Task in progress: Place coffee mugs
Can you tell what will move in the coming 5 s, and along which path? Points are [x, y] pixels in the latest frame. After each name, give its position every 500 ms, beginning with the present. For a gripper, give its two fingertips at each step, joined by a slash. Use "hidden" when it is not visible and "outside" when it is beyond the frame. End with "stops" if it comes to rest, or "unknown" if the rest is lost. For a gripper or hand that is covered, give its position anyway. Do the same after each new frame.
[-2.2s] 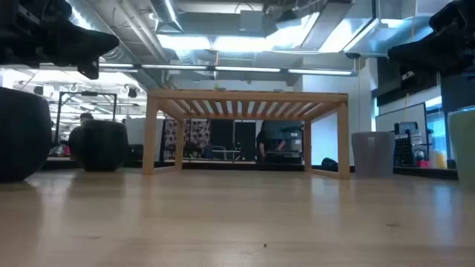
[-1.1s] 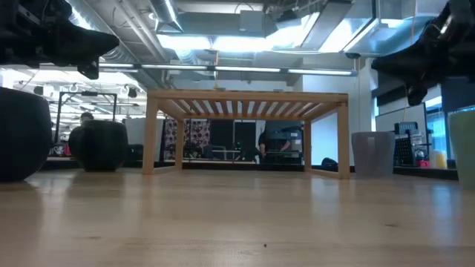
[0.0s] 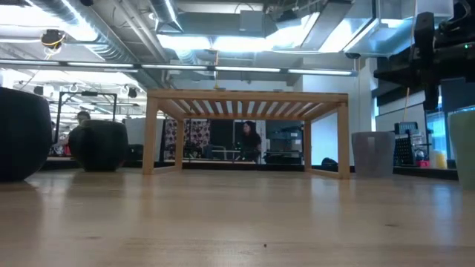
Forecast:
black mug: [6, 134] [6, 134] [6, 134] [6, 134] [6, 134] [1, 118] [69, 39] [150, 21] [186, 67] [211, 123] [215, 138]
robot's left gripper: outside [130, 1]/[130, 0] [102, 41]/[100, 38] [41, 75]/[29, 66] [22, 115]/[7, 111] [4, 129]/[1, 128] [73, 40]/[73, 39] [163, 27]/[164, 26] [171, 96]/[171, 96] [198, 131]/[198, 131] [201, 132]/[204, 132]

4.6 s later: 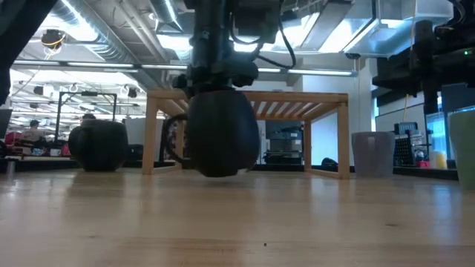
black mug: [216, 134] [215, 139] [214, 142] [214, 142] [215, 142] [217, 142] [221, 142] [222, 142] [229, 131] [238, 91] [231, 53]
robot's left gripper: [202, 132]/[203, 132] [201, 131]/[205, 132] [204, 74]/[206, 71] [182, 78]/[185, 72] [163, 115]/[160, 112] [163, 131]/[160, 130] [163, 136]/[161, 134] [182, 133]/[182, 131] [192, 139]/[193, 138] [213, 83]/[214, 80] [210, 44]/[213, 42]

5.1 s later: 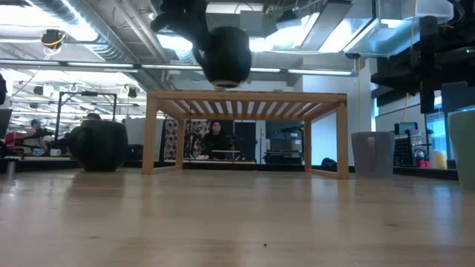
black mug: [224, 57] [189, 74] [184, 78] [189, 81] stops
robot's left gripper: [206, 47]/[209, 45] [178, 68]/[182, 68] [176, 74]/[180, 74] [182, 81]/[186, 80] [181, 80]/[191, 79] [180, 73]/[190, 72] [176, 49]/[185, 46] [116, 52]/[126, 49] [88, 95]/[100, 95] [80, 112]/[92, 114] [73, 130]/[84, 132]

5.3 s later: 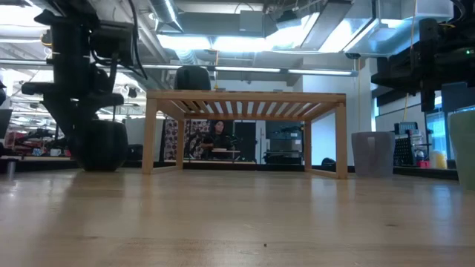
black mug: [99, 146] [118, 108] [137, 70] [164, 37] [218, 36] [244, 53] [245, 68] [247, 74] [249, 80] stops
robot's left gripper: [70, 136]/[80, 139] [77, 124]/[83, 125] [103, 59]/[108, 59] [141, 15]/[145, 12] [195, 16]/[199, 15] [227, 37]/[232, 37] [228, 53]/[232, 54] [229, 65]/[234, 65] [233, 71]/[243, 71] [232, 51]/[242, 49] [218, 26]/[220, 18]
robot's right gripper: [371, 80]/[372, 80] [371, 80]/[372, 80] [371, 80]/[372, 81] [371, 80]/[371, 80] [372, 80]/[372, 81] [373, 82]/[373, 82] [374, 84]/[374, 84] [374, 84]/[374, 85] [374, 84]/[374, 85] [372, 75]/[372, 76] [358, 52]/[359, 53]

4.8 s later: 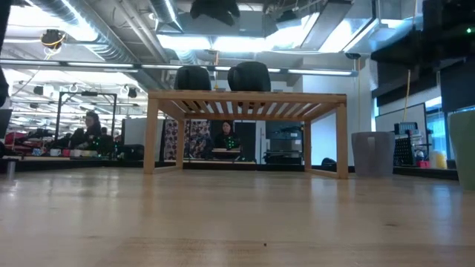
black mug: [249, 80] [249, 80] [249, 80] [247, 81] [242, 81] [240, 82] [238, 82] stops
robot's left gripper: [234, 24]/[238, 16] [188, 34]/[190, 26] [175, 36]/[177, 32] [175, 36]/[177, 32] [175, 36]/[177, 32] [175, 36]/[177, 32] [175, 36]/[177, 32] [175, 36]/[177, 32] [175, 36]/[177, 32] [188, 27]/[190, 22] [218, 35]/[227, 30]
robot's right gripper: [370, 57]/[370, 57] [312, 52]/[312, 52] [271, 87]/[272, 87] [265, 94]/[266, 95] [260, 97]/[260, 97] [257, 99]/[258, 99] [257, 97]/[258, 97] [253, 84]/[254, 85] [251, 82]/[251, 83] [261, 69]/[262, 69] [283, 73]/[283, 73]

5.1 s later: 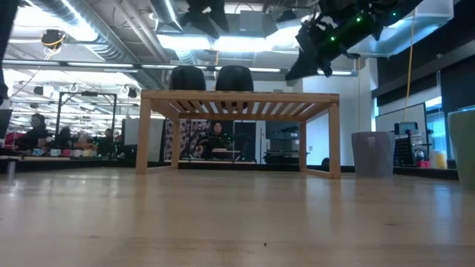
black mug: [235, 82] [235, 82] [235, 82] [235, 82] [235, 82] [236, 81] [235, 76] [229, 77] [225, 82] stops
robot's left gripper: [220, 38]/[229, 33] [228, 60]/[238, 55] [223, 66]/[233, 63] [221, 79]/[231, 76] [224, 81]/[232, 79] [227, 80]/[229, 80] [226, 78]/[227, 78] [218, 73]/[219, 73] [217, 80]/[217, 80] [217, 79]/[223, 78] [224, 48]/[230, 46]

